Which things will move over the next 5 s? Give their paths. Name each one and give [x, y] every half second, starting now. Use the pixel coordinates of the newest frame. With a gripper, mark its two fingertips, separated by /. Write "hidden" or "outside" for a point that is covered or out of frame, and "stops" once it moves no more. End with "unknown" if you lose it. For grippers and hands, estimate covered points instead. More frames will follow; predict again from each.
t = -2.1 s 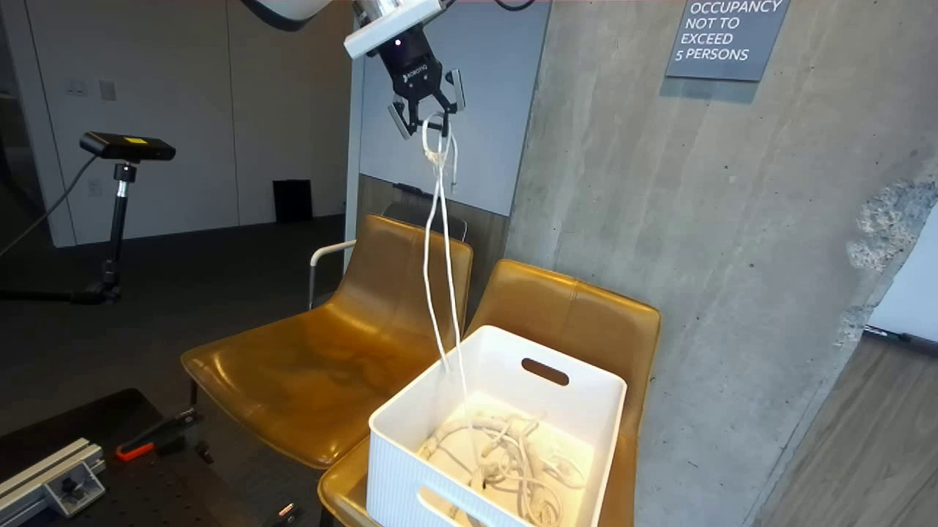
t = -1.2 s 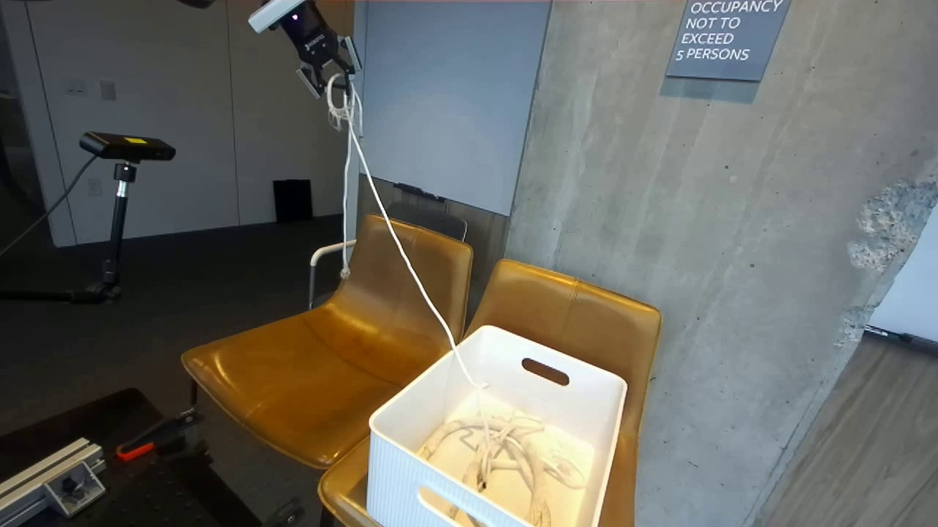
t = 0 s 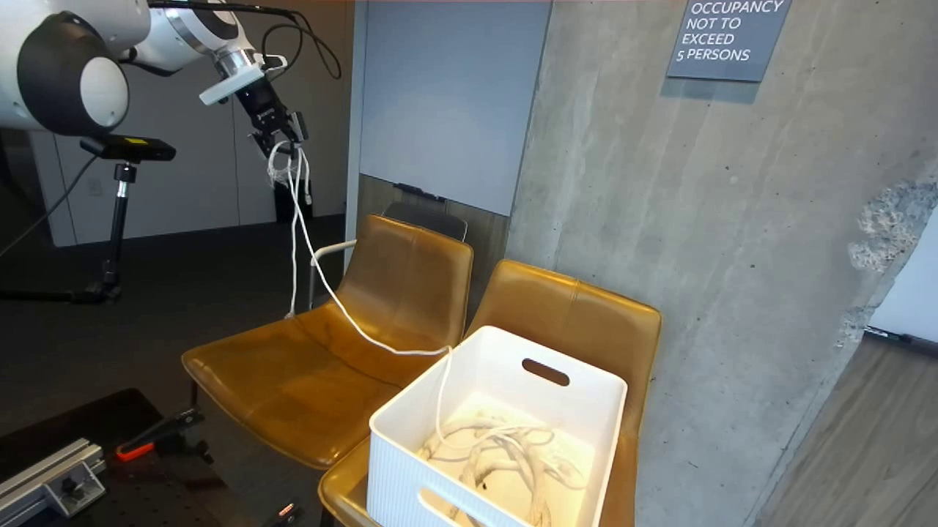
thin white cable: [363, 316] [369, 322] [374, 327] [380, 340] [387, 353] [394, 369] [394, 379] [383, 374] [381, 375] [387, 380] [390, 384]
gripper: [299, 160]/[299, 160] [325, 164]/[325, 164] [336, 185]/[336, 185] [340, 220]/[340, 220] [355, 252]/[355, 252] [374, 299]/[374, 299] [349, 330]/[349, 330] [309, 297]/[309, 297] [338, 287]/[330, 287] [365, 291]/[335, 292] [436, 320]/[393, 321]

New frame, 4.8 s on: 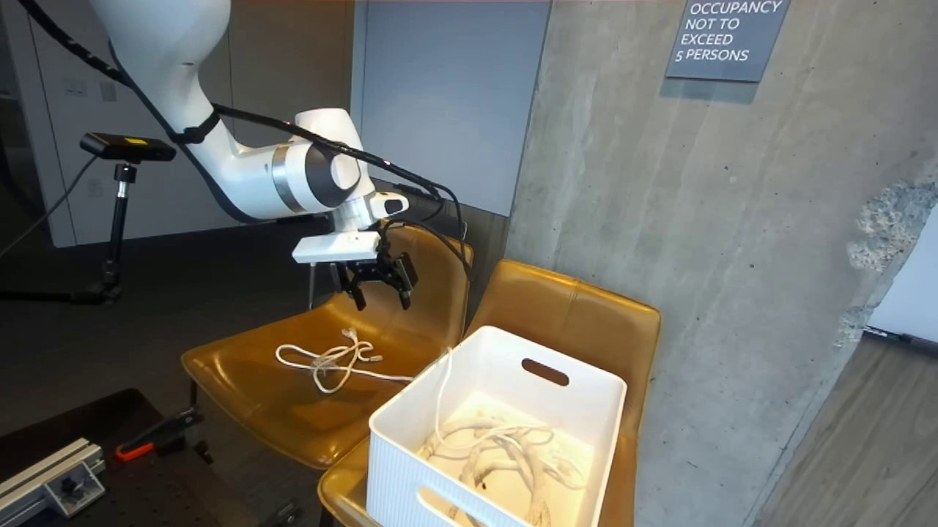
gripper: [405, 304]/[364, 306] [480, 345]/[434, 345] [529, 395]/[482, 386] [537, 428]/[492, 415] [543, 449]/[496, 435] [550, 467]/[502, 454] [558, 474]/[509, 461] [548, 487]/[501, 473] [537, 484]/[515, 478] [517, 479]/[517, 479] [509, 451]/[509, 451]

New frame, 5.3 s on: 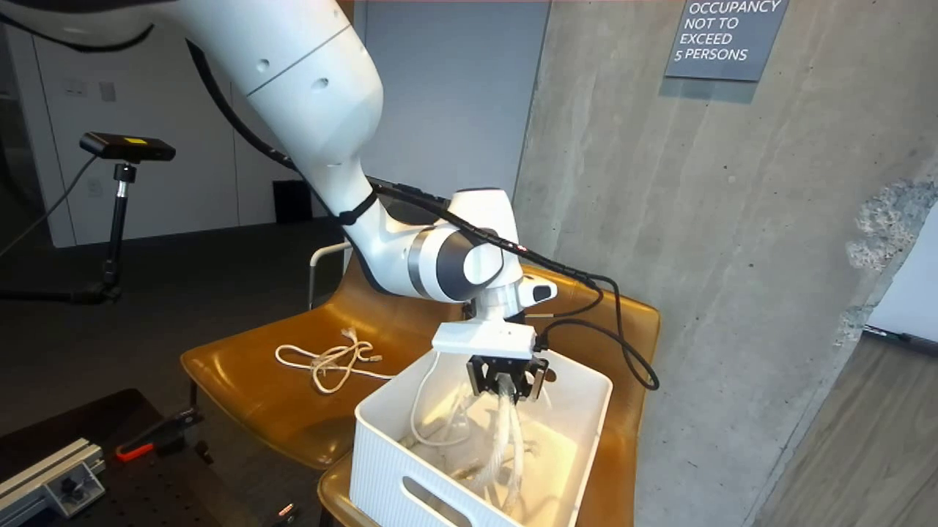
thick white braided cord: [495, 449] [472, 363] [428, 322] [382, 285] [347, 262] [340, 280] [334, 297] [330, 330] [333, 357] [334, 365] [334, 365]
gripper: [515, 413]/[515, 413] [491, 302]/[491, 302] [422, 198]/[422, 198] [353, 157]/[353, 157] [313, 190]/[313, 190] [309, 206]/[309, 206] [348, 244]/[348, 244] [341, 289]/[336, 289] [370, 260]/[349, 263] [411, 257]/[379, 264] [458, 300]/[421, 304]

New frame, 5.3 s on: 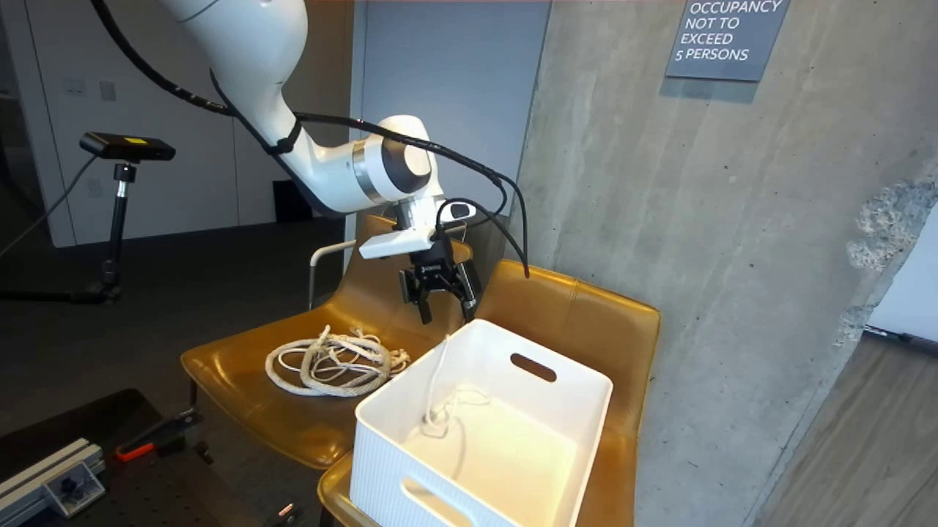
gripper: [470, 319]/[431, 321] [474, 338]/[432, 336] [465, 336]/[423, 334] [454, 340]/[426, 340] [455, 339]/[427, 339] [458, 333]/[431, 333] [456, 331]/[431, 331] [458, 334]/[433, 334] [452, 334]/[447, 334] [448, 334]/[446, 334] [435, 294]/[434, 294]

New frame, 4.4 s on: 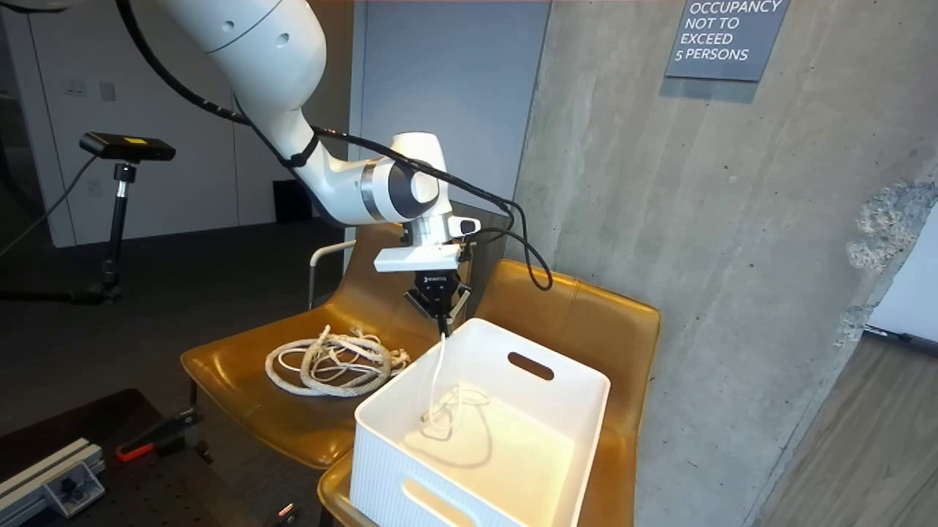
thin white cable: [375, 376] [383, 364] [384, 331] [374, 311] [352, 307] [328, 308] [332, 313] [344, 321] [344, 329] [344, 337] [346, 347]
gripper: [448, 333]/[447, 333] [443, 309]/[441, 309] [375, 226]/[374, 226] [324, 186]/[323, 186] [294, 192]/[293, 192] [266, 197]/[266, 197] [307, 206]/[306, 207] [358, 229]/[357, 229] [354, 258]/[353, 258] [349, 275]/[348, 275] [345, 307]/[344, 307]

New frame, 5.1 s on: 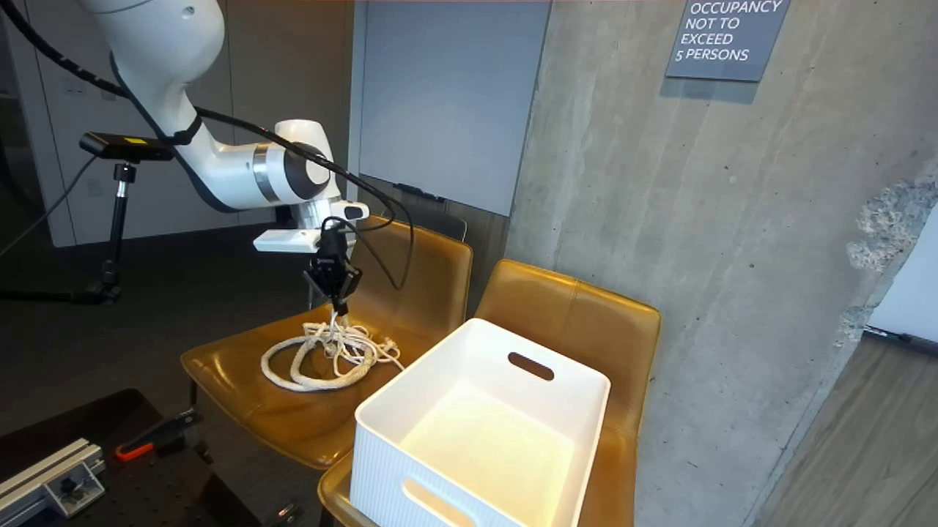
gripper: [344, 312]/[343, 311] [364, 314]/[345, 313] [414, 299]/[373, 299] [455, 286]/[411, 282] [455, 286]/[410, 282] [454, 287]/[410, 283] [463, 295]/[418, 291] [487, 323]/[441, 316] [500, 359]/[453, 348] [501, 333]/[455, 327] [481, 332]/[437, 329]

